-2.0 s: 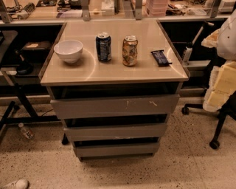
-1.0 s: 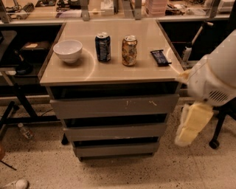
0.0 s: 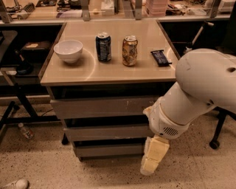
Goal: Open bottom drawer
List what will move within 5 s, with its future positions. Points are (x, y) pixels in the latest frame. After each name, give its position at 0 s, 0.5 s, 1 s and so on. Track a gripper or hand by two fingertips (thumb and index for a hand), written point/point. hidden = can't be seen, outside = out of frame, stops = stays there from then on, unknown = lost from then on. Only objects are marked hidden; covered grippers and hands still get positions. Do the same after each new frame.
robot gripper with yellow fingers: (146, 173)/(143, 111) (140, 178)/(140, 120) (126, 188)/(130, 137) (122, 188)/(127, 145) (121, 188)/(127, 146) (119, 182)/(127, 143) (121, 178)/(129, 144) (123, 177)/(130, 145) (124, 176)/(132, 146) (127, 173)/(136, 145) (126, 172)/(134, 145)
human hand: outside outside (0, 143)/(4, 139) outside (0, 150)/(4, 145) (1, 151)/(14, 144) outside outside outside outside outside

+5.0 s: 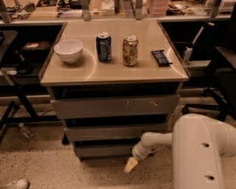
grey wooden drawer: (116, 141) (116, 141) (116, 141) (116, 142) (116, 143) (116, 145) (117, 150) (117, 154) (117, 156) (118, 164) (118, 166)
robot gripper with yellow fingers: (126, 172)/(134, 145) (127, 169)/(135, 144) (128, 167)/(137, 143) (128, 167)/(137, 143) (129, 170)/(137, 146) (129, 173)/(137, 149) (129, 176)/(137, 152) (131, 183)/(138, 158) (133, 188)/(139, 162) (135, 188)/(141, 168) (137, 188)/(140, 171)

